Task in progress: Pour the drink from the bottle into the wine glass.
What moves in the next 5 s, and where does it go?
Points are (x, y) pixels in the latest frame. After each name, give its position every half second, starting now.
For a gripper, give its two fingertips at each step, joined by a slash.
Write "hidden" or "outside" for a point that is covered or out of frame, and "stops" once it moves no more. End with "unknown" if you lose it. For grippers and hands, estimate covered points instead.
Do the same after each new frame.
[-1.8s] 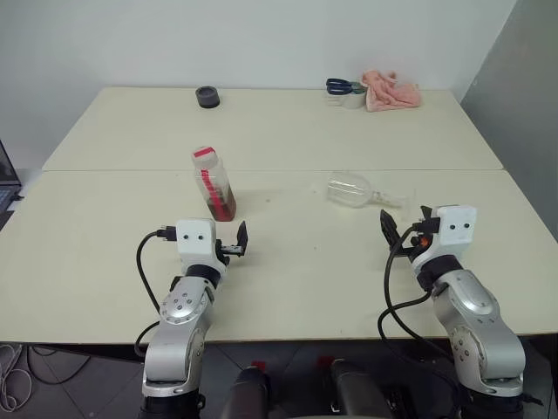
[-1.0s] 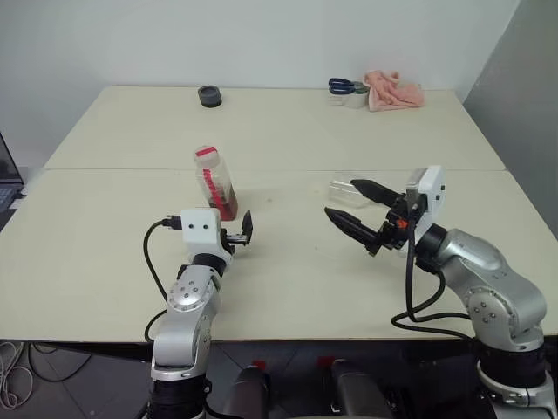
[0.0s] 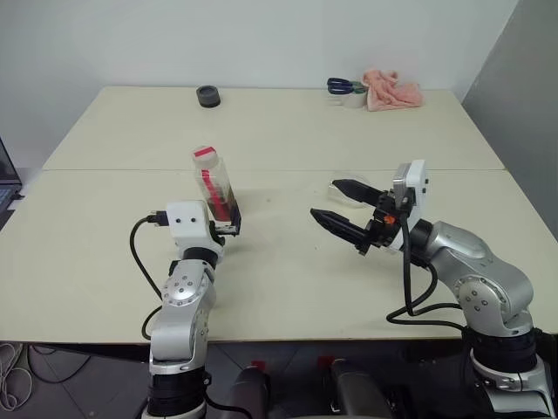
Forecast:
clear bottle with red tape: (214, 186) (214, 186) (214, 186) (215, 186) (223, 186) (268, 187) (299, 197) (302, 206) (303, 215) (290, 224) (291, 219)
white bottle cap with red tape: (204, 156) (204, 156) (204, 156) (205, 156) (215, 155) (265, 156) (299, 165) (305, 174) (307, 182) (290, 189) (290, 184)
left gripper: (189, 203)/(235, 201) (182, 179)/(230, 178) (188, 165)/(237, 165) (195, 162)/(232, 162) (206, 161)/(235, 162) (256, 167)/(283, 174) (294, 175)/(319, 185) (302, 180)/(324, 192) (312, 188)/(329, 205) (305, 197)/(316, 215) (305, 192)/(317, 210)
right gripper: (310, 209)/(331, 182) (310, 207)/(332, 180) (311, 203)/(334, 178) (312, 203)/(335, 177) (312, 194)/(337, 170) (298, 172)/(328, 151) (285, 171)/(314, 148) (286, 178)/(308, 157) (292, 186)/(303, 167) (313, 195)/(328, 163) (310, 187)/(331, 155)

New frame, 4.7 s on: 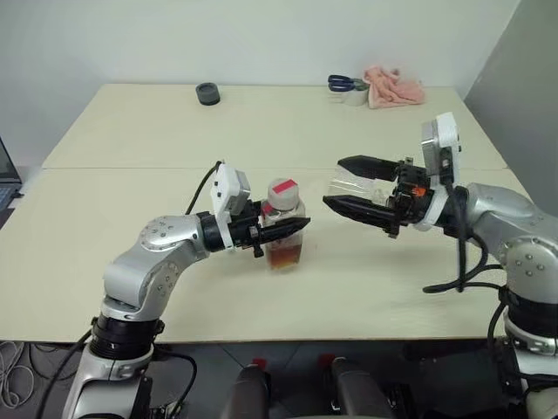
clear bottle with red tape: (284, 228) (294, 216) (301, 208) (302, 210) (298, 238) (293, 234) (299, 221) (301, 218) stops
white bottle cap with red tape: (283, 192) (293, 180) (301, 171) (303, 175) (299, 202) (294, 199) (299, 185) (302, 182) stops
left gripper: (302, 201)/(311, 219) (306, 190)/(319, 208) (310, 183)/(323, 201) (311, 185)/(326, 203) (317, 213)/(326, 236) (309, 207)/(320, 227) (310, 197)/(324, 215) (311, 196)/(325, 214) stops
right gripper: (322, 198)/(337, 161) (303, 183)/(323, 155) (286, 171)/(303, 155) (288, 175)/(303, 158) (316, 202)/(322, 167) (304, 206)/(320, 165) (282, 198)/(307, 160) (285, 192)/(312, 158) (291, 196)/(316, 162) (287, 189)/(311, 154) (293, 193)/(316, 158)

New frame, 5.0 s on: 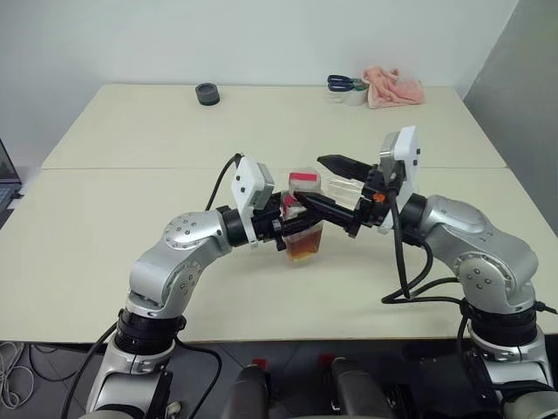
clear bottle with red tape: (303, 217) (303, 216) (303, 216) (303, 218) (300, 227) (298, 230) (305, 222) (303, 221) (305, 218) (260, 188) (216, 157)
white bottle cap with red tape: (304, 182) (304, 180) (304, 180) (306, 181) (324, 156) (377, 146) (448, 232) stops
left gripper: (313, 195)/(328, 212) (314, 192)/(329, 209) (314, 192)/(329, 209) (317, 195)/(330, 213) (320, 203)/(330, 223) (317, 205)/(328, 224) (322, 196)/(334, 215) (321, 195)/(333, 213) (322, 193)/(334, 211) (261, 163)/(283, 174) (200, 133)/(232, 136)
right gripper: (293, 193)/(316, 158) (296, 195)/(319, 159) (280, 196)/(302, 160) (288, 187)/(297, 165) (306, 163)/(314, 140) (359, 149)/(376, 133) (435, 230)/(459, 228) (424, 222)/(469, 223) (418, 217)/(466, 219) (381, 210)/(413, 196) (344, 202)/(360, 174)

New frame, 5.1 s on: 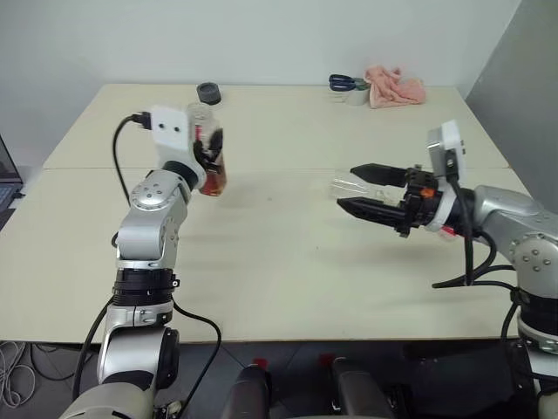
clear bottle with red tape: (207, 151) (184, 168) (188, 174) (187, 176) (187, 176) (187, 176) (187, 176) (187, 176) (187, 176) (185, 177) (180, 179)
clear wine glass: (366, 194) (366, 194) (366, 194) (366, 194) (366, 194) (366, 194) (366, 194) (366, 194) (366, 193) (354, 184) (299, 155)
left gripper: (188, 127)/(221, 128) (165, 146)/(194, 144) (172, 151)/(201, 151) (154, 155)/(201, 151) (163, 181)/(206, 180) (184, 203)/(225, 210) (263, 194)/(287, 226) (279, 210)/(303, 240) (282, 206)/(306, 236) (278, 210)/(303, 238) (250, 245)/(280, 264)
right gripper: (337, 201)/(350, 169) (314, 201)/(329, 171) (313, 194)/(331, 165) (313, 192)/(332, 164) (311, 196)/(333, 170) (327, 201)/(349, 174) (381, 211)/(397, 178) (371, 216)/(382, 183) (376, 214)/(384, 186) (369, 195)/(372, 187) (301, 173)/(310, 165)

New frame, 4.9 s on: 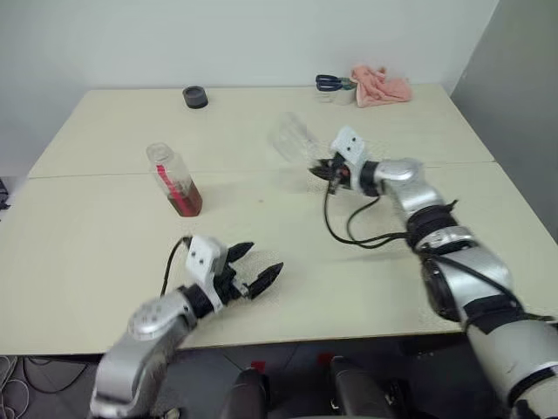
clear bottle with red tape: (175, 181) (189, 178) (188, 182) (180, 184) (181, 184) (183, 182) (184, 181) (187, 178) (187, 178) (200, 165) (221, 142)
white bottle cap with red tape: hidden (446, 233) (442, 234) (435, 231) (436, 232) (440, 232) hidden hidden hidden hidden hidden
clear wine glass: (305, 152) (299, 168) (318, 176) (305, 169) (305, 170) (306, 170) (307, 170) (312, 168) stops
left gripper: (255, 243)/(283, 263) (241, 248)/(273, 264) (235, 245)/(269, 261) (220, 243)/(255, 256) (219, 236)/(254, 249) (207, 229)/(244, 239) (168, 204)/(208, 209) (166, 190)/(205, 195) (164, 178)/(204, 182) (182, 160)/(218, 167) (208, 136)/(239, 146)
right gripper: (308, 169)/(316, 161) (295, 184)/(305, 180) (306, 192)/(318, 190) (293, 186)/(308, 183) (290, 192)/(315, 181) (303, 211)/(326, 189) (331, 236)/(346, 198) (319, 236)/(334, 198) (318, 234)/(335, 196) (323, 222)/(344, 188) (334, 205)/(360, 175)

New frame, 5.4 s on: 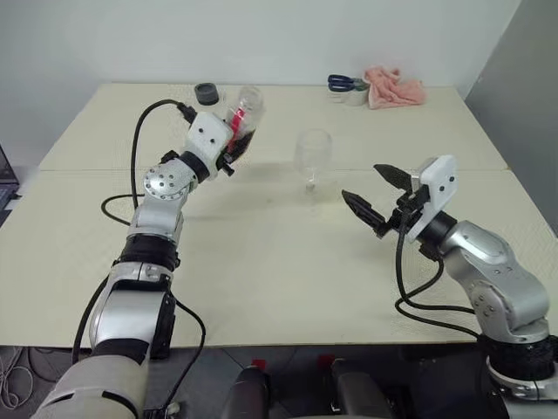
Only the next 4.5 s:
clear bottle with red tape: (239, 124) (252, 117) (259, 111) (265, 111) (266, 103) (262, 102) (262, 98) (263, 94) (262, 91) (260, 88)
left gripper: (229, 117)/(255, 130) (248, 105)/(262, 126) (259, 96)/(264, 122) (267, 95)/(266, 122) (269, 86)/(265, 114) (266, 85)/(260, 113) (268, 81)/(259, 109) (269, 77)/(258, 105) (268, 74)/(256, 102) (266, 71)/(254, 99)
right gripper: (342, 190)/(373, 165) (333, 178)/(367, 156) (323, 172)/(355, 150) (327, 178)/(359, 158) (332, 183)/(367, 165) (333, 180)/(368, 163) stops

